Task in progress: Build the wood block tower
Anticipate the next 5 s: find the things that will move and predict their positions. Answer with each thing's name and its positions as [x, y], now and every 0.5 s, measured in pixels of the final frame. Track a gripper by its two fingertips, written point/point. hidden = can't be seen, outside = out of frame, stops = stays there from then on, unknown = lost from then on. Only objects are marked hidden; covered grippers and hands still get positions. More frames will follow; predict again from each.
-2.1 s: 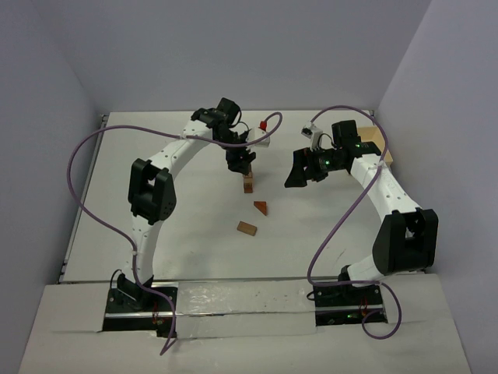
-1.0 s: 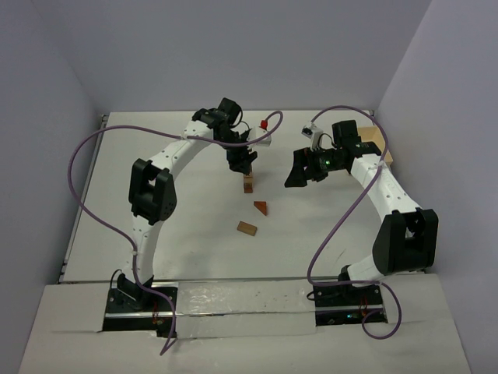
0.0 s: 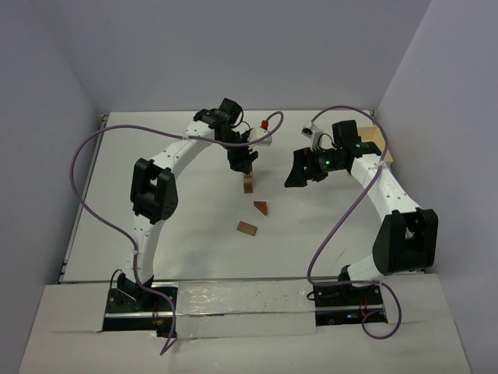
left gripper: [247, 175]/[252, 159] [248, 175]/[252, 159] [248, 175]/[252, 160] [247, 182]/[258, 161] [248, 178]/[257, 159] [231, 164]/[232, 144] [205, 159]/[193, 138] [198, 176]/[188, 161] [188, 176]/[183, 161] [180, 179]/[178, 164] [180, 182]/[177, 165]
right gripper: [285, 185]/[296, 156] [284, 185]/[296, 156] [284, 185]/[296, 156] [284, 185]/[296, 156] [284, 185]/[296, 156] [283, 189]/[293, 160] [275, 207]/[273, 174] [263, 235]/[237, 197] [264, 241]/[227, 218] [265, 244]/[224, 229] [264, 241]/[225, 227]

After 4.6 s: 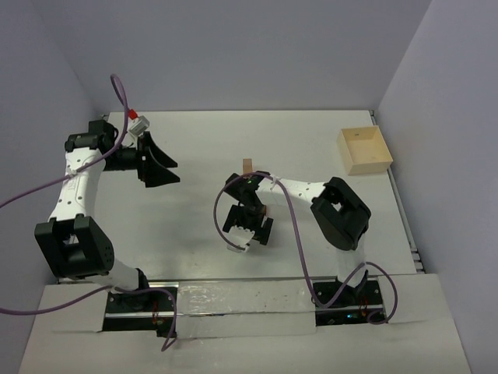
brown rectangular block: hidden hidden hidden hidden [240, 227] [251, 188] [251, 161] hidden hidden hidden hidden
left gripper: [180, 181]/[177, 165] [180, 182]/[176, 165] [181, 182]/[176, 165] [181, 182]/[176, 164] [187, 182]/[180, 163] [188, 174]/[181, 156] stops
right gripper: [265, 244]/[224, 230] [263, 240]/[225, 226] [263, 239]/[226, 225] [257, 237]/[232, 225] [247, 233]/[230, 218] [256, 197]/[248, 179] [257, 170]/[247, 155] [253, 166]/[246, 151] [251, 165]/[245, 151] [251, 168]/[244, 153] [250, 170]/[244, 154]

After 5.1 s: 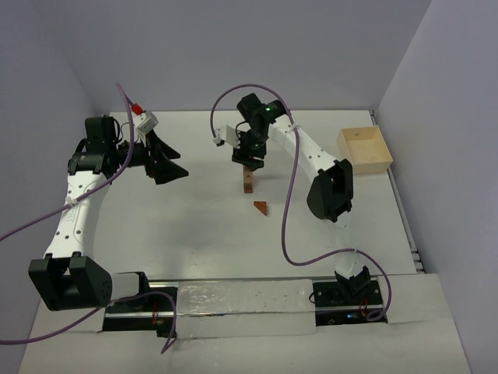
left gripper: [188, 174]/[181, 156] [188, 174]/[181, 156] [188, 174]/[181, 156] [188, 174]/[181, 156] [188, 174]/[181, 156] [188, 174]/[181, 156] [188, 174]/[181, 156] [188, 174]/[181, 156] [185, 154]/[163, 129] [182, 145]/[159, 117] [182, 144]/[159, 116]
right gripper: [250, 170]/[244, 154] [249, 173]/[244, 156] [249, 173]/[244, 157] [249, 173]/[244, 157] [249, 174]/[243, 155] [249, 176]/[242, 153] [249, 176]/[241, 149] [248, 169]/[240, 143] [271, 139]/[265, 124] [267, 146]/[261, 135] [258, 159]/[253, 148]

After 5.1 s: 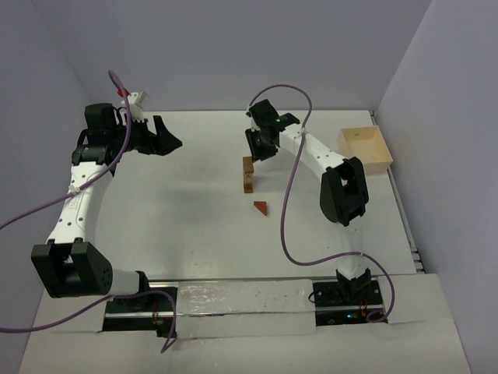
right gripper: [255, 161]/[251, 150] [257, 163]/[253, 153] [260, 166]/[255, 155] [260, 168]/[255, 156] [258, 170]/[252, 157] [257, 172]/[251, 158] [261, 163]/[255, 151] [257, 155]/[251, 141] [255, 159]/[250, 145] stops

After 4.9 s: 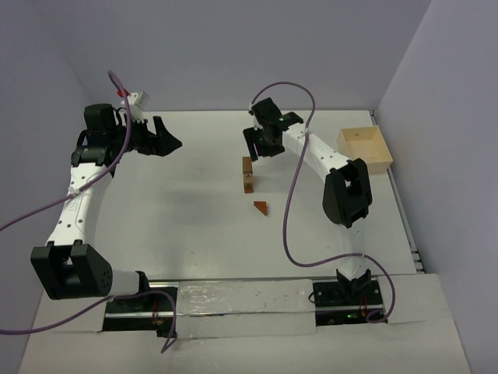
red-orange triangular block: [261, 207] [261, 207] [261, 207] [261, 207] [261, 207] [261, 206] [267, 201] [278, 193] hidden [270, 194] [265, 203]
left gripper: [182, 145]/[159, 117] [182, 145]/[159, 117] [182, 145]/[159, 117] [180, 150]/[156, 123] [179, 149]/[155, 123] [178, 151]/[155, 125] [183, 155]/[161, 128] [195, 164]/[171, 134] [225, 185]/[211, 151] [245, 191]/[240, 157] [257, 199]/[261, 166]
right gripper: [254, 161]/[247, 146] [254, 161]/[248, 147] [265, 166]/[259, 152] [278, 196]/[274, 184] [264, 212]/[259, 197] [262, 213]/[258, 199] [270, 210]/[263, 196] [286, 208]/[274, 188] [290, 196]/[282, 183] [272, 201]/[275, 190] [270, 210]/[269, 197]

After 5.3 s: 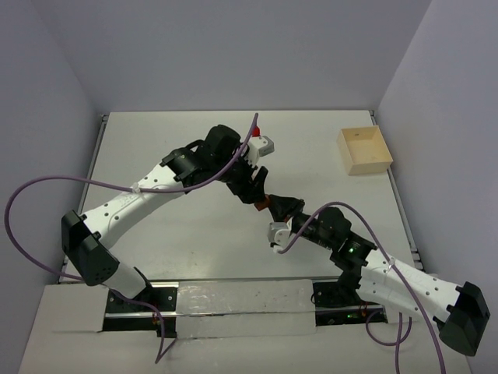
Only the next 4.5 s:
red-orange triangular block: [263, 203] [261, 200] [258, 196] [245, 178] hidden hidden hidden hidden hidden hidden
left gripper: [260, 202]/[266, 168] [259, 204]/[265, 182] [256, 201]/[262, 188] [242, 184]/[247, 170] [240, 172]/[245, 163] [244, 166]/[249, 156] stops
right gripper: [268, 210]/[268, 196] [267, 207]/[266, 193] [267, 205]/[268, 190] [272, 202]/[284, 174] [289, 192]/[285, 164] [288, 186]/[289, 155] [286, 177]/[289, 146] [284, 173]/[287, 141] stops

